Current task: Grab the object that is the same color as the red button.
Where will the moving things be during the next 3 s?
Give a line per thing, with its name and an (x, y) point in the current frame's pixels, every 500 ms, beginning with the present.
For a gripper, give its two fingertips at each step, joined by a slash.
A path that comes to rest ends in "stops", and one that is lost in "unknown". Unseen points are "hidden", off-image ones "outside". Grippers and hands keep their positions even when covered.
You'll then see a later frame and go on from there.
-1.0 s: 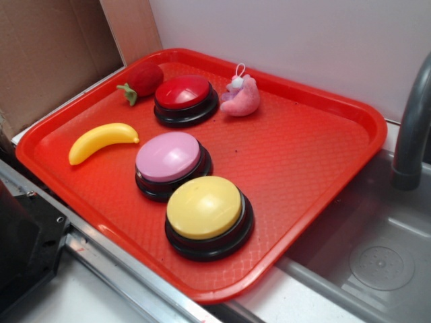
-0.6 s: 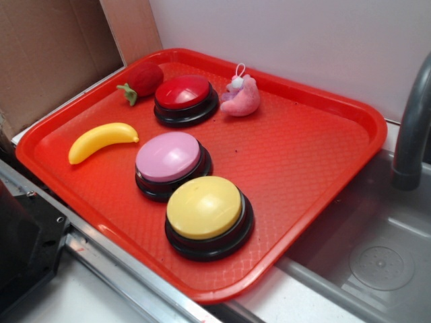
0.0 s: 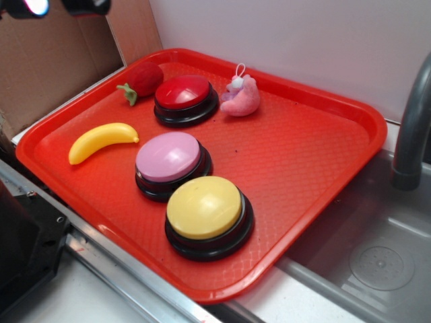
robot's right gripper: (48, 19)/(98, 13) (113, 49)/(160, 32) (135, 70)/(174, 51) (137, 86)/(173, 68) (135, 89)/(167, 73) (137, 87)/(161, 76) (137, 77)/(160, 69)

